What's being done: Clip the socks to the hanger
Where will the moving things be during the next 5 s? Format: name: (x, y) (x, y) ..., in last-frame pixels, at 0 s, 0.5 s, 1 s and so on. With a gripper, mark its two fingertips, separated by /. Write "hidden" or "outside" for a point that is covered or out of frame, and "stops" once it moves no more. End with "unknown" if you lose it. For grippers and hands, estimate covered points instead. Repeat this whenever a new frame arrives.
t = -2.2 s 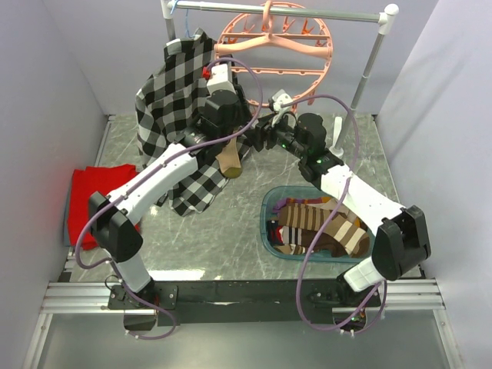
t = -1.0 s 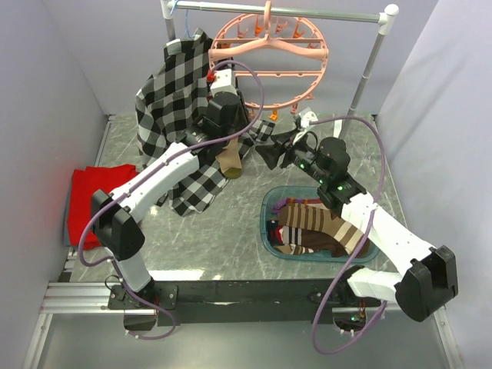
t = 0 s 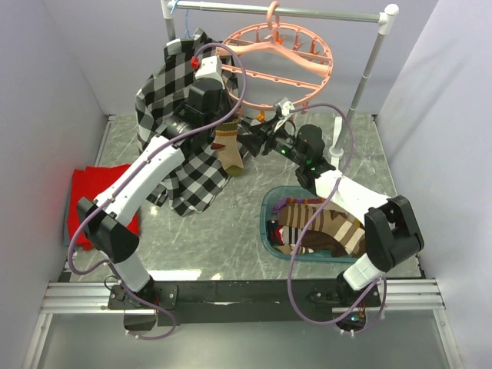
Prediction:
robot's left gripper: (233, 105)/(234, 105) (237, 108)/(238, 107) (239, 108)/(239, 108) (236, 107)/(240, 107) (231, 113)/(240, 111) (227, 112)/(246, 109) (234, 111)/(254, 115) (235, 110)/(252, 113) (235, 108)/(248, 110) (235, 108)/(247, 108) (245, 111)/(256, 111)
robot's right gripper: (238, 136)/(248, 128) (237, 126)/(248, 118) (239, 124)/(245, 118) (240, 124)/(241, 123) (241, 123)/(241, 123) (241, 124)/(241, 124) (241, 124)/(241, 124) (240, 125)/(244, 122) (243, 124)/(251, 118) (247, 122)/(256, 116) (248, 128)/(258, 122)

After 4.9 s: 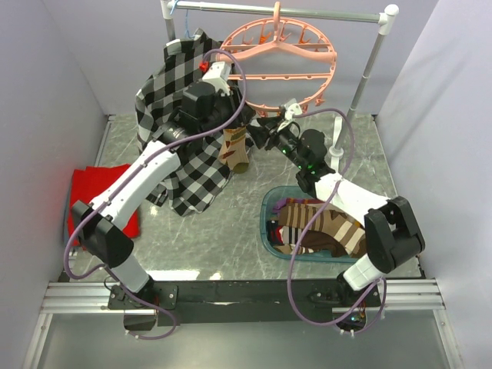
robot's left gripper: (244, 112)/(254, 111) (248, 113)/(258, 112) (251, 112)/(258, 111) (255, 110)/(255, 110) (255, 110)/(255, 110) (253, 110)/(254, 110) (241, 115)/(254, 112) (244, 110)/(259, 112) (252, 112)/(265, 114) (256, 112)/(260, 113) (252, 111)/(256, 111)
robot's right gripper: (247, 125)/(256, 119) (254, 137)/(263, 130) (259, 137)/(269, 129) (259, 132)/(269, 125) (257, 126)/(267, 120) (258, 123)/(260, 122) (259, 123)/(259, 123) (258, 124)/(259, 123) (257, 123)/(258, 122) (257, 125)/(260, 122) (265, 147)/(277, 141)

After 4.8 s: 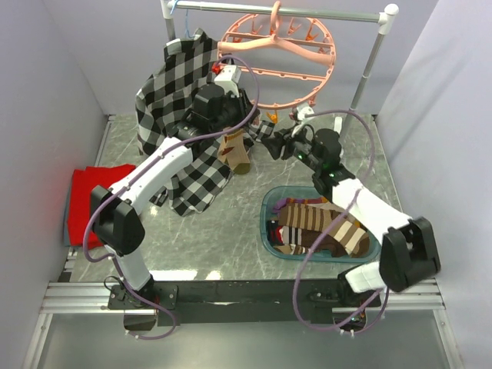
brown sock with wide beige stripes: (326, 225) (326, 225) (326, 226) (326, 227) (324, 223) (301, 182) (283, 145) (260, 174) (255, 160) (254, 167) (254, 170)
robot's right gripper: (262, 140)/(273, 133) (281, 191)/(293, 186) (283, 211)/(291, 206) (287, 219)/(288, 218) (291, 209)/(291, 209) (294, 180)/(294, 180) (285, 127)/(285, 127) (249, 152)/(249, 152) (250, 135)/(250, 135) (252, 135)/(252, 135) (254, 151)/(254, 151)

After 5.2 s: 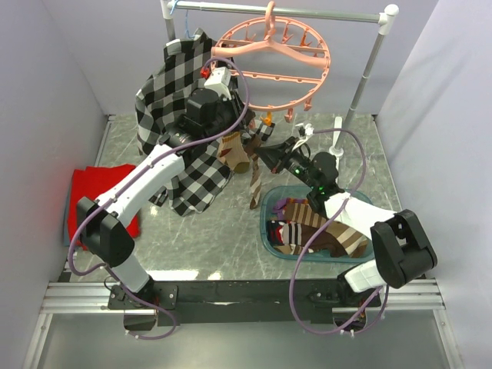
brown sock with wide beige stripes: (254, 169) (254, 165) (253, 161) (253, 161) (253, 158) (253, 157) (252, 155) (253, 153) (253, 151) (252, 150) (257, 152)
robot's left gripper: (248, 114)/(253, 113) (248, 114)/(253, 114) (249, 114)/(254, 114) (249, 114)/(254, 114) (250, 115)/(254, 115) (250, 115)/(255, 115) (251, 116)/(256, 116) (251, 116)/(256, 116) (244, 116)/(261, 116) (240, 114)/(254, 113) (232, 113)/(246, 112)
robot's right gripper: (256, 148)/(256, 148) (258, 144)/(258, 144) (257, 142)/(257, 142) (257, 142)/(257, 142) (257, 138)/(257, 138) (257, 138)/(257, 138) (257, 133)/(257, 133) (257, 131)/(257, 131) (257, 131)/(258, 130) (264, 137)/(273, 132) (281, 127)/(290, 123)

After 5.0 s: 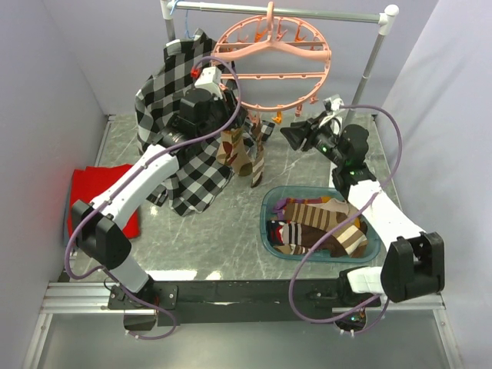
pink round clip hanger: (271, 62) (274, 62) (273, 63) (277, 65) (276, 63) (276, 62) (276, 61) (277, 60) (279, 61) stops
brown sock with wide beige stripes: (258, 152) (254, 152) (252, 154) (246, 152) (240, 151) stops
robot's left gripper: (233, 113)/(246, 112) (226, 117)/(243, 116) (242, 126)/(260, 126) (243, 119)/(259, 118) (243, 119)/(251, 119) (243, 115)/(250, 115) (243, 115)/(251, 114) (245, 111)/(249, 110) stops
robot's right gripper: (281, 128)/(290, 124) (274, 121)/(282, 117) (263, 122)/(268, 118) (254, 125)/(260, 121) (251, 126)/(257, 122) (250, 130)/(257, 125) (260, 129)/(269, 122) (256, 132)/(265, 123) (253, 130)/(263, 121) (250, 124)/(259, 115) (248, 124)/(255, 116)

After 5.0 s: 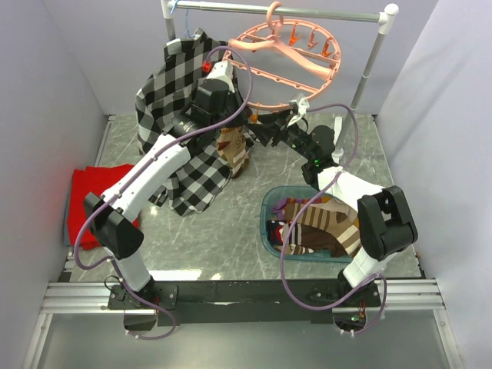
robot's left gripper: (248, 112)/(251, 112) (244, 112)/(250, 110) (230, 114)/(250, 112) (243, 113)/(261, 114) (246, 112)/(262, 113) (252, 113)/(259, 113) stops
robot's right gripper: (248, 124)/(255, 116) (250, 122)/(252, 120) (250, 124)/(252, 122) (250, 124)/(252, 122) (251, 124)/(253, 122) (251, 125)/(253, 123) (253, 136)/(264, 128) (272, 159)/(286, 153) (292, 199)/(301, 195) (290, 216)/(296, 212) (293, 216)/(293, 216)

